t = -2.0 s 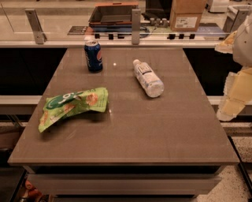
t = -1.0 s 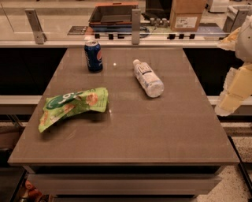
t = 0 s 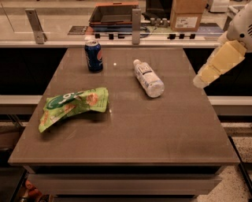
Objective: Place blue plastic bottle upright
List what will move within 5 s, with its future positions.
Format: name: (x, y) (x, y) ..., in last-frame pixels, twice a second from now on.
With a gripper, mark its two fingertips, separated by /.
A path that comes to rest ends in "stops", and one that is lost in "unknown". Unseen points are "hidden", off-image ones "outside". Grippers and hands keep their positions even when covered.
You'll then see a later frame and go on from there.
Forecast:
robot gripper with yellow fingers: (196, 84)/(219, 40) (186, 72)/(220, 41) (175, 59)/(221, 41) (164, 52)/(217, 42) (152, 52)/(205, 44) (140, 53)/(192, 45) (130, 58)/(179, 50) (123, 66)/(169, 56) (123, 74)/(166, 63) (126, 80)/(168, 69) (130, 85)/(171, 75)

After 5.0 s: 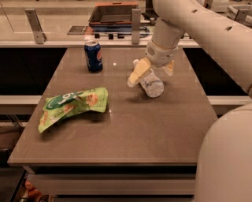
clear plastic water bottle: (149, 79) (149, 79) (149, 79) (149, 79) (149, 79) (149, 79) (149, 79) (148, 79) (146, 80) stops
robot gripper with yellow fingers: (130, 85)/(171, 75) (133, 83)/(173, 73) (133, 79)/(174, 69) (132, 73)/(175, 66) (130, 72)/(175, 65) (127, 73)/(172, 67) (123, 75)/(167, 67) (124, 77)/(163, 70) (129, 78)/(156, 71) (133, 79)/(152, 72) (132, 79)/(152, 72)

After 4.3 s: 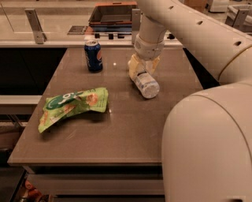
clear plastic water bottle: (144, 80) (144, 80) (144, 80) (146, 79) (153, 77) (160, 75) (165, 68) (169, 54) (171, 41) (167, 35) (163, 30)
robot gripper with yellow fingers: (133, 79)/(152, 72) (132, 79)/(152, 72) (132, 78)/(151, 72) (134, 77)/(153, 72) (141, 75)/(160, 71) (148, 73)/(166, 70) (154, 66)/(171, 65) (159, 54)/(173, 52) (161, 42)/(173, 38) (157, 37)/(168, 32) (153, 32)/(163, 26)

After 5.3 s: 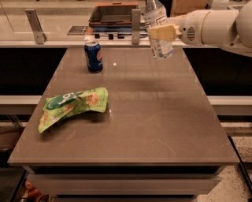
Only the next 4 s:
clear plastic water bottle: (158, 29) (150, 33) (145, 37) (143, 42) (142, 47) (142, 53) stops
robot gripper with yellow fingers: (149, 33)/(158, 25) (142, 40)/(150, 28) (138, 46)/(146, 33) (136, 51)/(144, 38) (136, 55)/(143, 43) (136, 60)/(144, 48) (137, 62)/(145, 50) stops

